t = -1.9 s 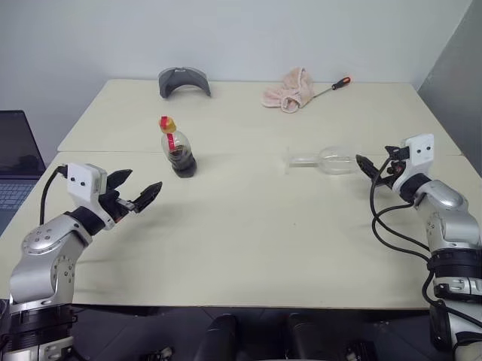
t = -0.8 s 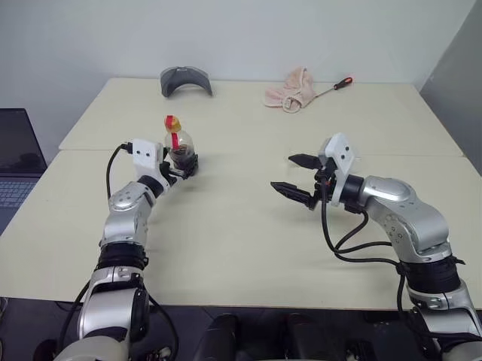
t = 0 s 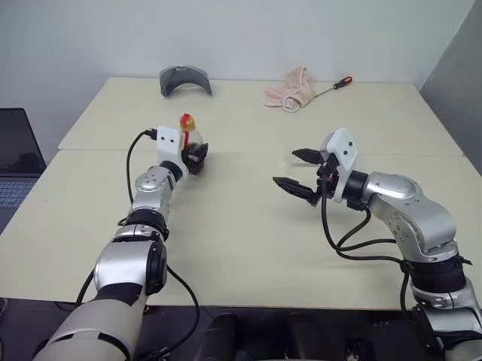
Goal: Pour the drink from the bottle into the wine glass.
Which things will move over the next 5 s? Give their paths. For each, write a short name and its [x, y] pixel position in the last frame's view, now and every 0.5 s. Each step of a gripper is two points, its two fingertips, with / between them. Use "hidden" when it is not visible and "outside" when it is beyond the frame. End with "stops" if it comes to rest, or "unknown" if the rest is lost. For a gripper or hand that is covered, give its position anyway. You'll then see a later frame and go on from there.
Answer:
clear plastic drink bottle: [191, 147] [201, 153] [255, 165] [270, 169] [271, 170] [271, 171] [276, 180] [273, 182] [271, 180] stops
yellow bottle cap with red stripe: [187, 122] [196, 129] [255, 137] [275, 142] [276, 143] [277, 142] [280, 152] [276, 152] stops
left gripper: [182, 141]/[208, 144] [194, 145]/[218, 151] [250, 159]/[270, 173] [276, 165]/[285, 181] [277, 164]/[288, 178] [278, 163]/[287, 176] [285, 171]/[294, 186] [283, 172]/[291, 186] [281, 170]/[289, 184] stops
right gripper: [273, 178]/[291, 152] [269, 164]/[291, 137] [250, 144]/[288, 125] [263, 142]/[301, 130] [261, 144]/[296, 131] [266, 141]/[287, 135] [274, 154]/[279, 142] [271, 160]/[283, 129] [270, 145]/[303, 124] [270, 140]/[311, 127] [267, 146]/[303, 134]

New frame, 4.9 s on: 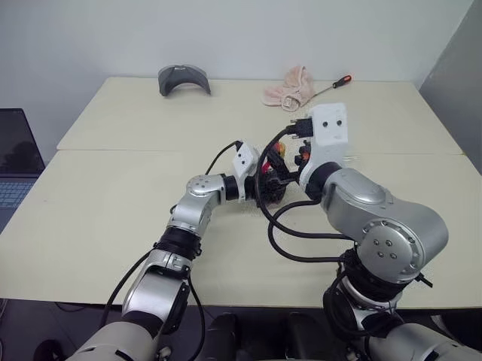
yellow bottle cap with red stripe: [277, 149] [275, 147] [273, 146] [275, 154] [279, 160] [279, 154] [280, 149] [280, 148] stops
right gripper: [267, 146]/[305, 133] [266, 148]/[294, 135] [264, 149]/[283, 138] [269, 161]/[278, 145] [277, 170]/[279, 152] [270, 162]/[283, 132] [262, 154]/[287, 123] [260, 147]/[292, 129] [262, 145]/[295, 128] [289, 171]/[313, 150] [276, 164]/[299, 143]

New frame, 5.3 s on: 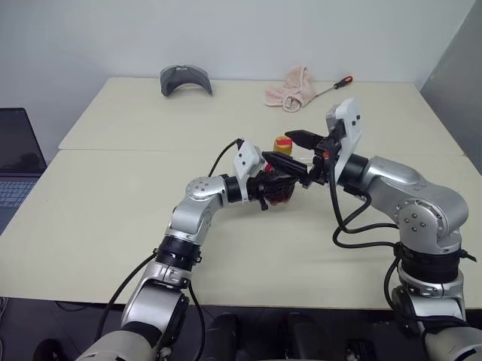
yellow bottle cap with red stripe: [283, 144] [285, 148] [285, 149] [285, 151] [287, 150] [288, 150] [287, 150] [287, 149] [305, 145] [371, 140] [397, 188]
left gripper: [288, 165]/[297, 179] [291, 169]/[299, 182] [291, 170]/[299, 183] [291, 171]/[300, 185] [292, 171]/[301, 185] stops
right gripper: [261, 153]/[285, 133] [257, 146]/[277, 126] [260, 148]/[279, 126] [295, 167]/[311, 143] [260, 157]/[276, 132] [254, 142]/[271, 121] [264, 149]/[277, 130] [276, 154]/[284, 140] [294, 148]/[305, 137] [360, 138]/[375, 136] [384, 178]/[406, 179]

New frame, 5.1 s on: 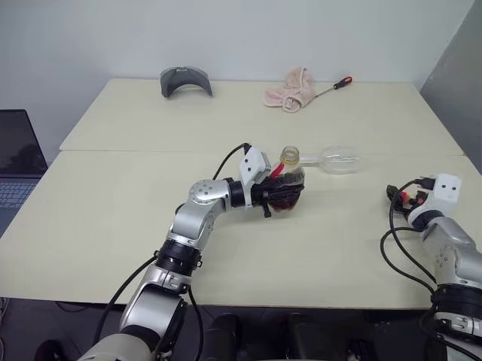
clear plastic drink bottle: [287, 181] [230, 163] [182, 151] [173, 155] [178, 155] [175, 156] [165, 159] [164, 159] [162, 160] stops
yellow bottle cap with red stripe: [402, 197] [405, 199] [405, 199] [401, 197] hidden [402, 199] [393, 194] [393, 194] [390, 193] stops
clear wine glass: [324, 160] [327, 161] [327, 161] [324, 160] [328, 161] [325, 161] [316, 158] [315, 148] [284, 133] [244, 150] [239, 163]
left gripper: [296, 172]/[304, 187] [228, 155]/[245, 163] [172, 144]/[196, 148] [157, 158]/[185, 163] [174, 189]/[200, 203] [217, 196]/[238, 219] [236, 186]/[255, 210] [236, 186]/[256, 210] [225, 189]/[246, 212] [208, 183]/[230, 204] [197, 176]/[221, 196]
right gripper: [389, 186]/[413, 187] [312, 187]/[337, 170] [252, 193]/[271, 165] [251, 190]/[268, 163] [261, 178]/[272, 164] [284, 163]/[290, 159] [296, 150]/[303, 146] [294, 144]/[300, 140] [271, 145]/[279, 143] [240, 163]/[250, 162] [234, 181]/[246, 176]

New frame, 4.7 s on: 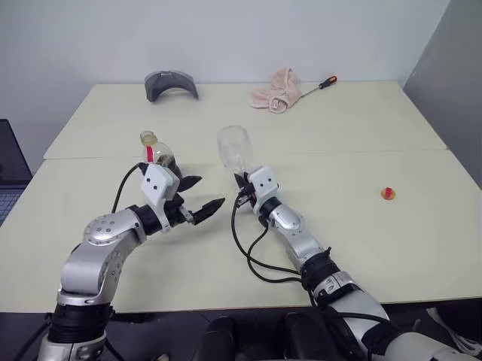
clear plastic drink bottle: [160, 160] [160, 160] [163, 160] [167, 159] [167, 158] [168, 157] [185, 142] [202, 127] [214, 117] [217, 109] [220, 101]
clear wine glass: [238, 162] [240, 163] [243, 164] [247, 165] [248, 164] stops
left gripper: [202, 178]/[225, 198] [194, 175]/[218, 195] [169, 182]/[196, 197] [145, 185]/[176, 194] [153, 165]/[183, 171] [160, 148]/[187, 152] [179, 131]/[198, 141] [198, 115]/[209, 130] [212, 104]/[217, 123] [220, 96]/[218, 115] [228, 88]/[219, 108]
right gripper: [235, 174]/[246, 172] [234, 186]/[247, 179] [253, 197]/[268, 181] [276, 193]/[292, 165] [272, 174]/[286, 142] [270, 161]/[283, 126] [278, 171]/[294, 135] [285, 181]/[305, 145] [289, 186]/[311, 151] stops

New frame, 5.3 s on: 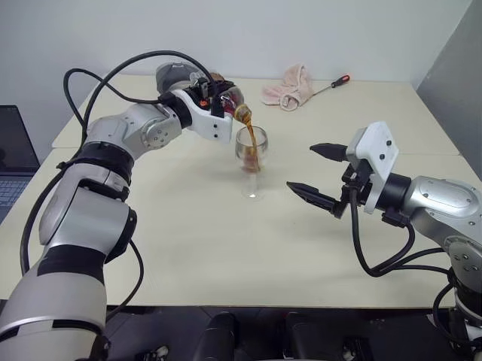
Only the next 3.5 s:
clear plastic drink bottle: [222, 96] [221, 98] [221, 97] [215, 99] [200, 107] [169, 136] [155, 154] [156, 154]
left gripper: [233, 83]/[219, 103] [233, 86]/[219, 105] [233, 84]/[218, 104] [222, 87]/[218, 104] [194, 99]/[215, 109] [161, 128]/[190, 132] [143, 150]/[175, 155] [109, 150]/[140, 160]
right gripper: [286, 183]/[310, 147] [286, 184]/[309, 149] [285, 185]/[308, 150] [282, 183]/[304, 147] [274, 179]/[294, 140] [259, 172]/[277, 134] [256, 173]/[270, 134] [300, 156]/[315, 119]

